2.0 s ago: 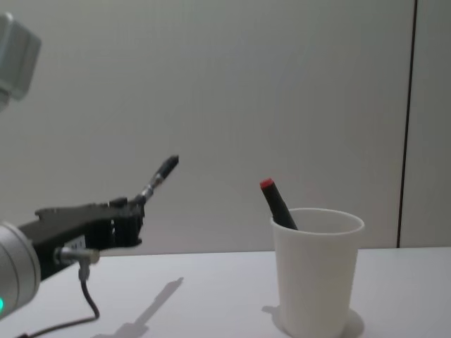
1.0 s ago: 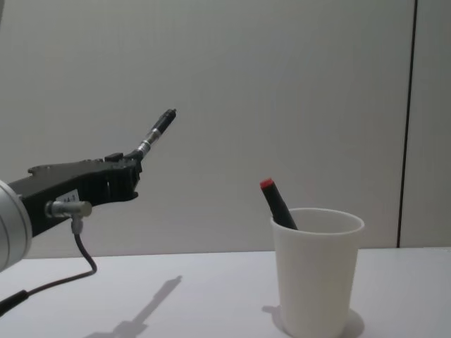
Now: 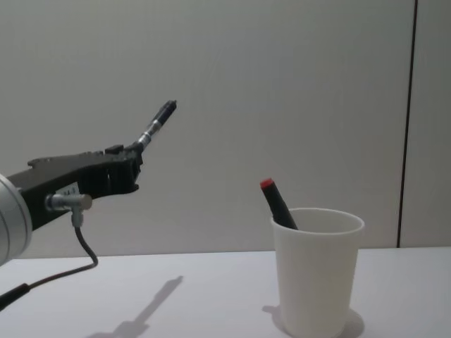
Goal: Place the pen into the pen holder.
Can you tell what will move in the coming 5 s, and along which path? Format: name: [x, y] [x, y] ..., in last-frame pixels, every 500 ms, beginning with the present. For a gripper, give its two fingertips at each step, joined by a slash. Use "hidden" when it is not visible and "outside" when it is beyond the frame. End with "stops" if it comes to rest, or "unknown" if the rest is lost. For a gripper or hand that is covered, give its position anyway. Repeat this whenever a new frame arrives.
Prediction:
black ballpoint pen: [140, 146] [156, 113] [168, 92] [171, 87] stops
left gripper: [121, 154]/[138, 155] [135, 124]/[153, 125] [144, 104]/[163, 106] [147, 99]/[166, 101] stops
right gripper: outside outside [433, 0]/[444, 40] [377, 0]/[398, 44] [318, 0]/[342, 52] [258, 0]/[285, 60] [199, 0]/[229, 68] [182, 0]/[213, 71] [170, 4]/[202, 80] [179, 15]/[210, 89] [168, 17]/[198, 92]

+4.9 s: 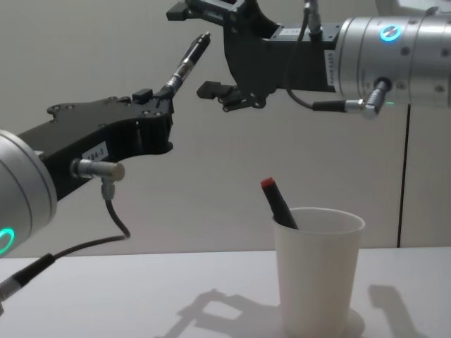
black ballpoint pen: [173, 85] [173, 85] [173, 85] [173, 85] [173, 85] [174, 85] [175, 85] [178, 81] [181, 77] [210, 41] [261, 16]
left gripper: [149, 97]/[168, 99] [149, 97]/[168, 99] [149, 97]/[168, 99] [149, 97]/[168, 99] [149, 97]/[168, 99] [149, 97]/[168, 99] [149, 98]/[168, 99] [137, 97]/[181, 100] [124, 95]/[194, 101] [116, 96]/[201, 102] [115, 96]/[202, 102]
right gripper: [170, 15]/[200, 91] [159, 25]/[191, 99] [155, 31]/[184, 99] [152, 37]/[178, 96] [159, 52]/[176, 83] [162, 58]/[174, 78] [163, 60]/[171, 76] [166, 56]/[173, 72] [168, 52]/[176, 68] [198, 16]/[205, 32] [253, 2]/[259, 5]

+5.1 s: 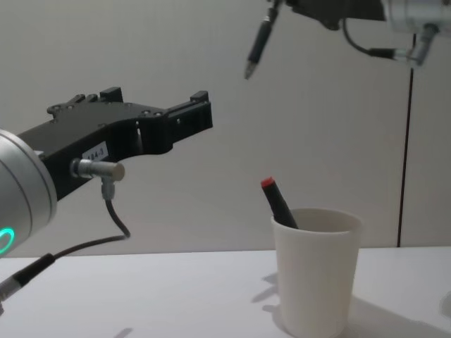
black ballpoint pen: [272, 12] [333, 28] [348, 47] [343, 76] [324, 117] [310, 149] [313, 186] [328, 254] stops
right gripper: [265, 0]/[271, 0] [312, 0]/[321, 4] [327, 15]/[338, 19] [322, 44]/[334, 44] [302, 91]/[315, 90] [288, 124]/[301, 122] [285, 144]/[303, 144] [274, 148]/[312, 153] [274, 130]/[314, 134] [311, 65]/[325, 64] [338, 31]/[355, 29]

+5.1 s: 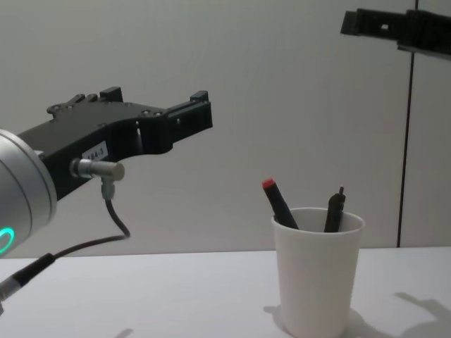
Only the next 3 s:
left gripper: [115, 96]/[202, 102] [121, 101]/[206, 110] [145, 128]/[220, 145] [157, 144]/[225, 165] [159, 149]/[225, 171] stops
right gripper: [344, 24]/[361, 22] [350, 30]/[367, 28] [365, 91]/[377, 94] [378, 148]/[388, 156] [387, 184]/[396, 194] stops

